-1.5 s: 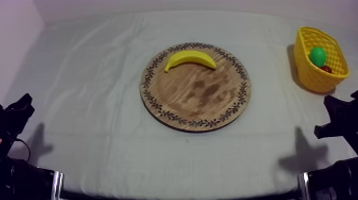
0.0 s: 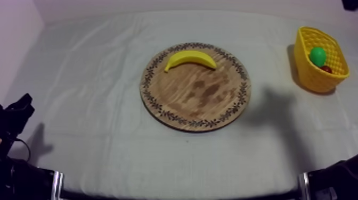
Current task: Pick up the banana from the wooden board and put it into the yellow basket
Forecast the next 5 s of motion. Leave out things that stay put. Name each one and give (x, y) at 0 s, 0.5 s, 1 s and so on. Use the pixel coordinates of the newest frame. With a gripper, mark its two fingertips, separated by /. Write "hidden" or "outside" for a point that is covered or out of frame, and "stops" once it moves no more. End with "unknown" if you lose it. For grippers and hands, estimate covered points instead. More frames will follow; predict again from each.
yellow banana: (191, 58) (191, 58) (191, 58) (191, 58) (191, 58) (191, 58) (191, 58) (190, 58) (209, 50) (263, 30) (293, 30)
robot's right gripper: outside outside (217, 26)/(217, 26) (211, 56)/(223, 33) (207, 59)/(220, 30) (198, 65)/(209, 38) (196, 69)/(207, 46) (195, 65)/(201, 54) (202, 54)/(207, 43) (261, 31)/(267, 21) (321, 41)/(329, 34)

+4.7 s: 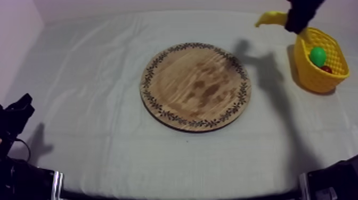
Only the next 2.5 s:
yellow banana: (284, 22) (299, 36) (314, 50) (324, 61) stops
robot's right gripper: (290, 30)/(298, 21) (328, 49)/(336, 43) (329, 52)/(337, 47) (328, 54)/(344, 46) (329, 42)/(331, 41) (329, 62)/(329, 62)

